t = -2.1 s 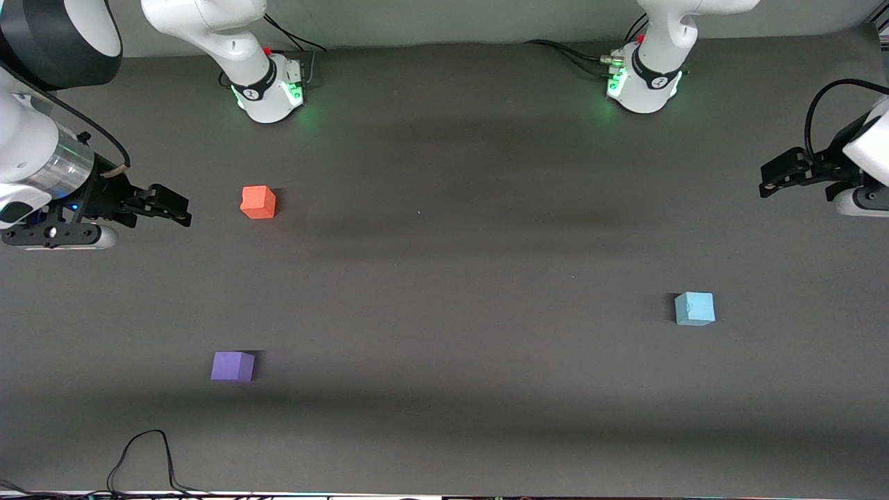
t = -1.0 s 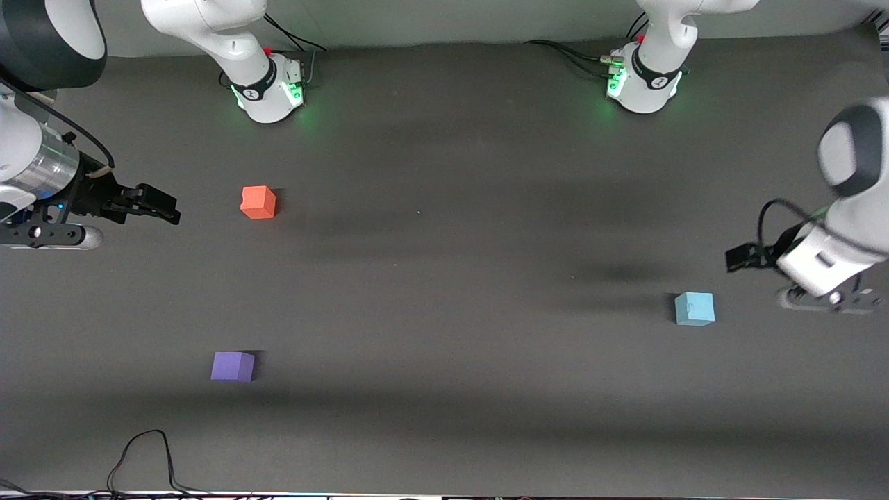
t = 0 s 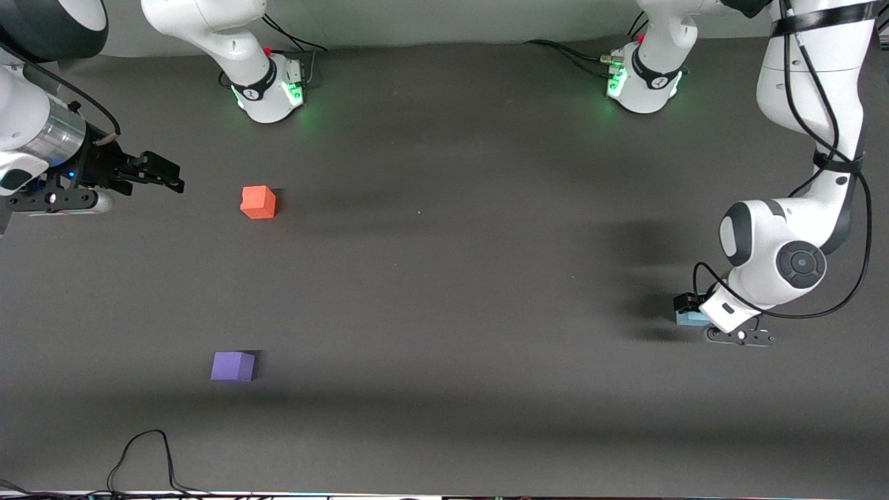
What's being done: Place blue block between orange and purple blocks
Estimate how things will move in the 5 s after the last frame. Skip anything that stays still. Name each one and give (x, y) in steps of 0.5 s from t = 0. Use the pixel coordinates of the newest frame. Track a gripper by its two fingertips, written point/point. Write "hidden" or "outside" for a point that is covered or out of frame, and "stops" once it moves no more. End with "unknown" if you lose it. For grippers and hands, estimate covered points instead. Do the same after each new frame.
light blue block: (694, 308) (694, 308) (708, 303) (661, 275) (565, 253) (495, 244) (444, 238) (424, 239) stops
robot's left gripper: (681, 311)/(722, 314) (684, 309)/(712, 311) (699, 304)/(722, 306) (686, 274)/(713, 274) (541, 245)/(566, 241) (479, 243)/(502, 238) (417, 233)/(437, 229) (413, 240)/(432, 237) (405, 242)/(438, 236) (426, 261)/(466, 251) (600, 282)/(648, 273)
robot's right gripper: (133, 191)/(181, 188) (129, 195)/(177, 192) (121, 196)/(170, 193) (118, 193)/(167, 191) (120, 193)/(169, 190) (125, 196)/(173, 194) (125, 197)/(174, 194) (125, 197)/(174, 194) (125, 197)/(174, 194) (128, 198)/(177, 196) (196, 191)/(244, 191)

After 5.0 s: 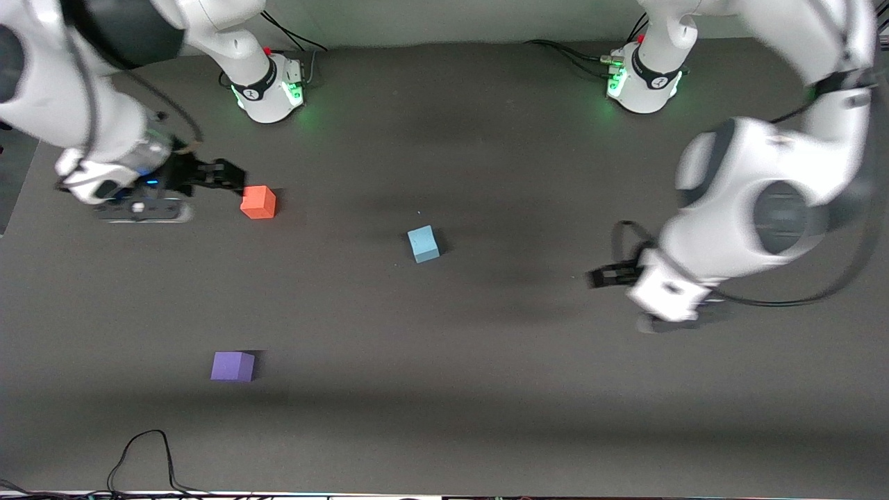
light blue block: (424, 244) (424, 244) (424, 244) (424, 244) (425, 245) (426, 245) (410, 242) (382, 238) (315, 212) (208, 220) (143, 237)
robot's left gripper: (598, 282)/(646, 273) (738, 242)/(791, 241) (759, 201)/(818, 199) (769, 199)/(828, 196) (766, 199)/(828, 196) (768, 198)/(830, 197) (769, 199)/(831, 197) (773, 198)/(835, 197) (782, 198)/(843, 196) stops
robot's right gripper: (194, 191)/(243, 191) (326, 169)/(374, 166) (384, 192)/(428, 188) (398, 225)/(436, 224) (406, 231)/(441, 230) (403, 234)/(438, 233) (407, 237)/(433, 236) (381, 241)/(404, 240) (302, 187)/(330, 185) (183, 206)/(210, 204) (133, 226)/(156, 224)

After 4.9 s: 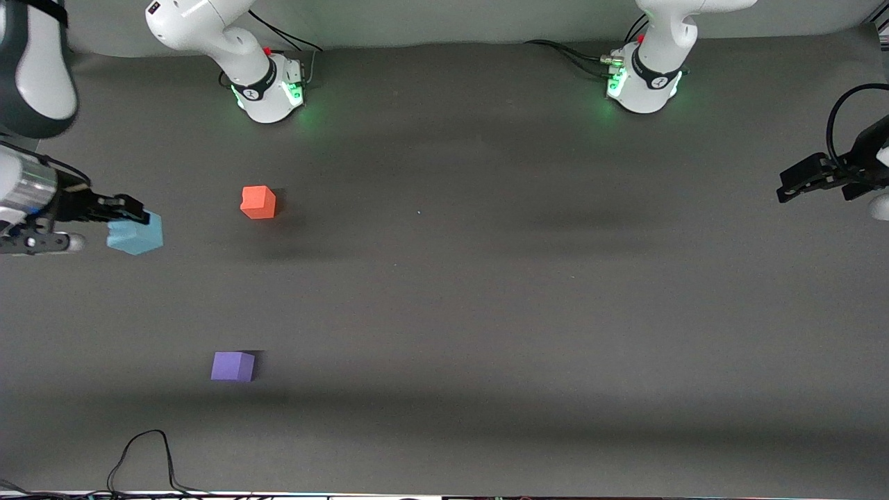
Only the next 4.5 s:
light blue block: (135, 233) (183, 257) (227, 278) (243, 283) stops
robot's right gripper: (124, 220)/(147, 219) (174, 249)/(195, 248) (215, 270)/(234, 269) (232, 275)/(250, 275) (231, 274)/(254, 274) (198, 263)/(231, 262) (117, 238)/(156, 231) (122, 221)/(168, 217) (131, 213)/(179, 205) (145, 205)/(195, 198)

